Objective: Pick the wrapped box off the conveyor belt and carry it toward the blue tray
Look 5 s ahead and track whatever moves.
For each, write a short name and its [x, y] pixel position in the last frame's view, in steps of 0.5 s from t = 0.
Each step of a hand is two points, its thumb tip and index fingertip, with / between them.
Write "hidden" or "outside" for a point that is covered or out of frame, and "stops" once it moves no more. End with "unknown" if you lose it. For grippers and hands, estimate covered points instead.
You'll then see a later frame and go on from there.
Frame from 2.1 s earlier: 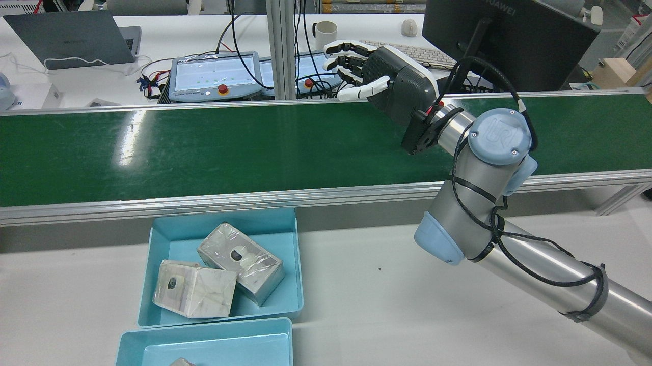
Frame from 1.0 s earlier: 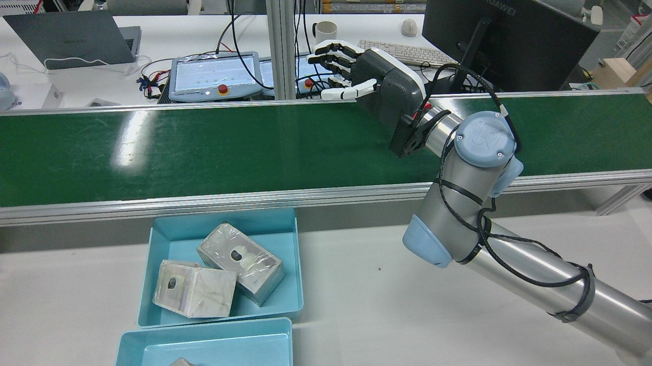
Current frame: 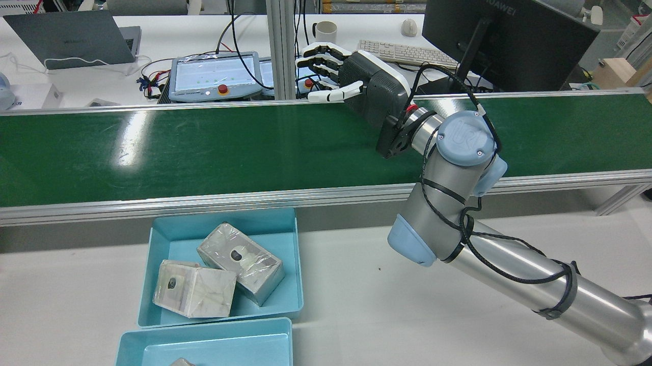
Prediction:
white plastic-wrapped box: hidden [2, 151] [7, 150] [15, 145] [21, 138] [28, 133] [36, 132] [49, 130] [67, 129] [86, 127] [100, 127]
five-fingered robot hand: [309, 97]/[295, 63] [307, 99]/[293, 64] [304, 98]/[292, 64] [304, 100]/[293, 65] [305, 102]/[294, 66] [305, 101]/[292, 66] [306, 99]/[291, 68] [309, 102]/[298, 72] [314, 112]/[305, 77] [307, 115]/[295, 78] [309, 114]/[297, 79]

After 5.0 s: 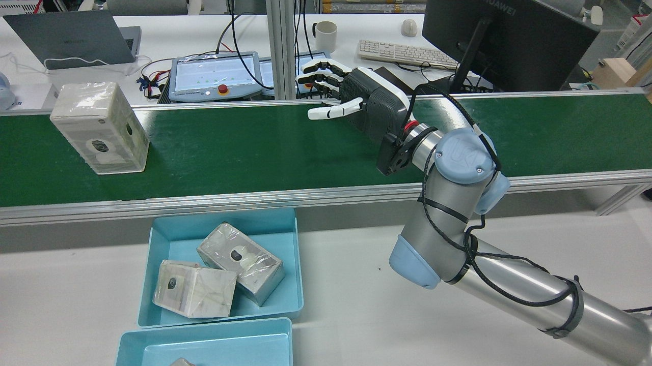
white plastic-wrapped box: [100, 127] [117, 126] [135, 125] [152, 124] [167, 124] [181, 124] [197, 123] [216, 122] [236, 121] [252, 121] [268, 120]

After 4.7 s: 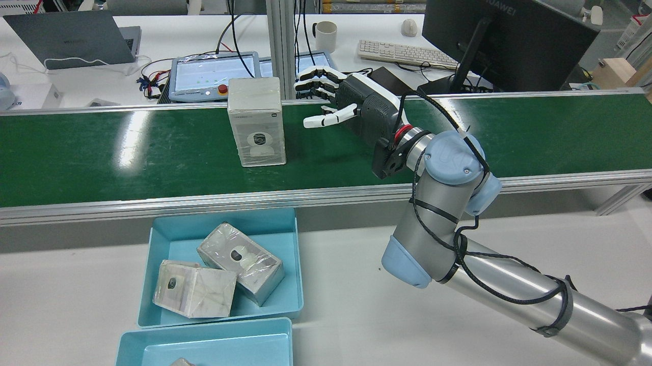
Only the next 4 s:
white plastic-wrapped box: [257, 121] [275, 120] [289, 119] [307, 118] [312, 118] [291, 146] [263, 194] [246, 245] [241, 262]
five-fingered robot hand: [304, 123]/[294, 86] [305, 123]/[294, 86] [303, 121]/[294, 85] [303, 120]/[293, 84] [307, 128]/[300, 85] [291, 163]/[284, 103] [266, 216]/[259, 145] [239, 262]/[229, 188] [221, 268]/[200, 187]

